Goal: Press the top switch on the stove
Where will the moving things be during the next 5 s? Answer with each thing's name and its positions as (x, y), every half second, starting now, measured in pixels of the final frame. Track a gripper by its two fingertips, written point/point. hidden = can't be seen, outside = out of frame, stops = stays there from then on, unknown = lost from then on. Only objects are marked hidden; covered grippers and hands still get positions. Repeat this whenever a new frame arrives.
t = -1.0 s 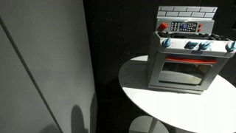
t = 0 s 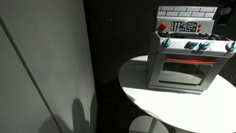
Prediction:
black robot gripper: outside (205, 16)/(229, 21) (202, 15)/(227, 17) (202, 16)/(227, 17) (201, 17)/(225, 18) (199, 19)/(222, 20) (196, 21)/(215, 22) (193, 23)/(212, 25) (194, 23)/(213, 25) (198, 24)/(217, 25) (199, 24)/(219, 26)

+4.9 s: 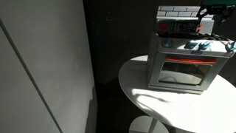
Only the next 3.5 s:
black robot gripper: (199, 24)/(219, 25) (199, 25)/(220, 26) (199, 26)/(220, 26) (198, 26)/(219, 27) (198, 26)/(218, 27) (200, 23)/(221, 24) (209, 20)/(231, 19) outside

